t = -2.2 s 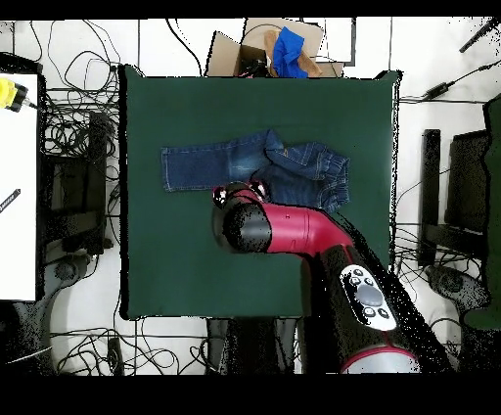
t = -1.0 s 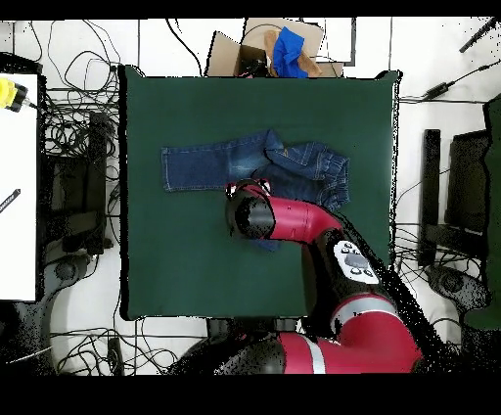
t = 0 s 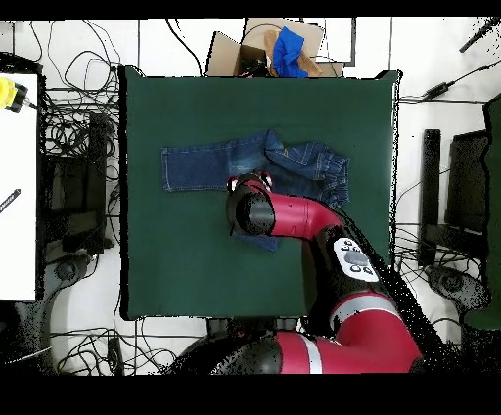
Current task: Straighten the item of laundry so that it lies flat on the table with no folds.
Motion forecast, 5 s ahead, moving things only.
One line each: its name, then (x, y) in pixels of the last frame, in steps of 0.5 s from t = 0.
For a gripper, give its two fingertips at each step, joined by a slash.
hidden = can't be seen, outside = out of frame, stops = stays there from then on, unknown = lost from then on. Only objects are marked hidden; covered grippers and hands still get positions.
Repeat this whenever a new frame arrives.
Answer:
gripper: (241, 174)/(255, 171) (243, 158)/(259, 156) (247, 152)/(263, 149) (239, 152)/(255, 148) (237, 155)/(254, 151) (242, 153)/(259, 149) (247, 151)/(264, 147) (248, 149)/(265, 145) (249, 144)/(267, 140) (252, 138)/(269, 134) (268, 121)/(285, 117)

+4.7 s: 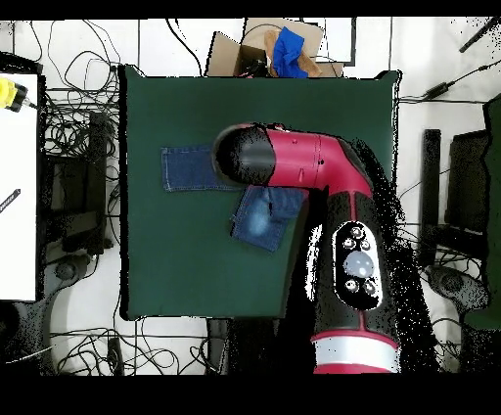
gripper: (252, 136)/(270, 132) (275, 119)/(292, 115) (306, 114)/(322, 111) (307, 133)/(322, 129) (303, 146)/(316, 142) (298, 143)/(312, 138) (294, 149)/(307, 144) (297, 152)/(310, 147) (311, 165)/(327, 160) (325, 175)/(342, 169) (328, 188)/(345, 183)

